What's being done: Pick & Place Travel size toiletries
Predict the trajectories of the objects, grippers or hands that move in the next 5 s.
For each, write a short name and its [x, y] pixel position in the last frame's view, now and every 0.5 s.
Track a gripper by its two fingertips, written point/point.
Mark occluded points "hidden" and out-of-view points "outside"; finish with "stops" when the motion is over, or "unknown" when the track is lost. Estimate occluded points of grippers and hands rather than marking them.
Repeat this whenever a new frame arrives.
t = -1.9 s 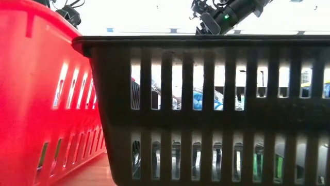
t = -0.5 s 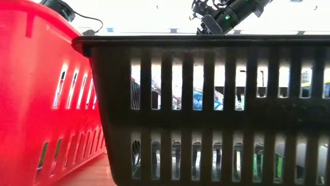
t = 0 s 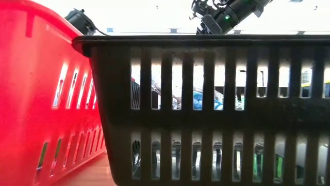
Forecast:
left gripper: [77, 93]/[64, 94] [86, 105]/[73, 106] [89, 111]/[77, 112] [89, 114]/[80, 115] [88, 114]/[84, 115] [89, 104]/[85, 105] [103, 85]/[98, 86] [130, 57]/[127, 58] [143, 47]/[140, 48] stops
right gripper: [188, 55]/[193, 56] [189, 54]/[194, 55] [189, 54]/[194, 55] [189, 54]/[194, 55] [189, 54]/[194, 55] [189, 50]/[194, 51] [187, 44]/[191, 45] [183, 36]/[185, 38] [175, 31]/[177, 34] [156, 38]/[158, 40] [142, 39]/[145, 41]

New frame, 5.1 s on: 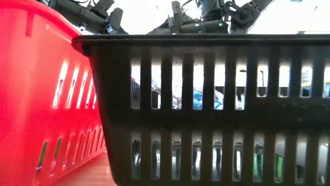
left gripper: [142, 49]/[139, 50] [143, 51]/[140, 53] [143, 52]/[140, 53] [144, 51]/[141, 53] [141, 44]/[137, 46] [136, 45]/[132, 47] [130, 48]/[127, 50] stops
right gripper: [140, 39]/[143, 41] [141, 44]/[146, 45] [142, 47]/[149, 47] [143, 47]/[148, 48] [145, 49]/[148, 50] [171, 40]/[175, 42] [203, 29]/[207, 30] [246, 37]/[251, 38] [274, 50]/[280, 50] [290, 63]/[297, 63] [291, 66]/[301, 65]

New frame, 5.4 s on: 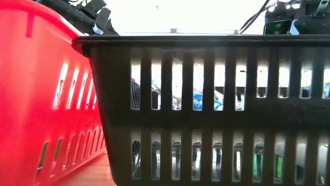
left gripper: [129, 49]/[126, 50] [129, 49]/[126, 50] [129, 49]/[126, 50] [130, 47]/[127, 49] [131, 46]/[128, 48] [129, 44]/[126, 46] [124, 43]/[121, 44] [121, 42]/[118, 44] [118, 42]/[115, 44] stops
right gripper: [292, 68]/[304, 67] [280, 53]/[296, 53] [257, 30]/[268, 34] [238, 26]/[245, 31] [219, 22]/[222, 28] [207, 16]/[206, 23] [204, 20]/[204, 26] [201, 43]/[203, 47] [197, 66]/[202, 68] [192, 77]/[201, 78] [185, 79]/[200, 79]

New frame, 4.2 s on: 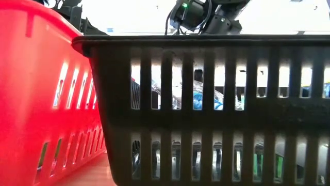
left gripper: [117, 42]/[114, 43] [117, 42]/[114, 43] [117, 42]/[114, 43] [117, 42]/[114, 43] [117, 42]/[114, 43] [117, 42]/[114, 43] [117, 42]/[114, 43] [117, 42]/[114, 43] [117, 42]/[114, 43] [117, 42]/[113, 43] [109, 45]/[106, 47]
right gripper: [196, 75]/[202, 76] [189, 78]/[201, 78] [182, 80]/[200, 80] [178, 82]/[198, 82] [181, 83]/[196, 83] [185, 82]/[193, 83] [184, 77]/[190, 78] [179, 65]/[184, 66] [199, 12]/[203, 14] outside outside

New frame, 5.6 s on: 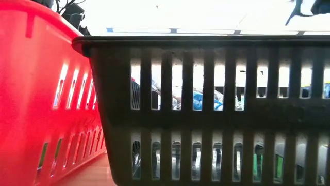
right gripper: outside outside outside outside [298, 39]/[311, 41] [261, 30]/[272, 31] [264, 32]/[269, 33] [267, 42]/[270, 43] [255, 43]/[259, 44] [237, 34]/[240, 36] [219, 38]/[223, 40]

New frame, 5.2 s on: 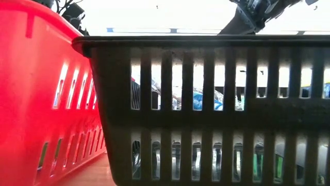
right gripper: [212, 39]/[217, 41] [194, 41]/[198, 43] [182, 42]/[186, 44] [180, 45]/[186, 47] [173, 52]/[180, 54] [162, 68]/[174, 68] [164, 76]/[178, 76] [168, 83]/[185, 82] [172, 87]/[187, 86] [175, 88]/[185, 88] [177, 86]/[182, 86]

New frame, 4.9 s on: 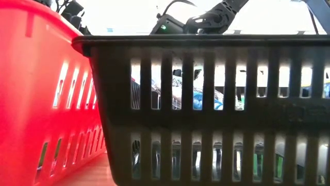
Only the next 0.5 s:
right gripper: [177, 88]/[183, 88] [173, 78]/[178, 78]

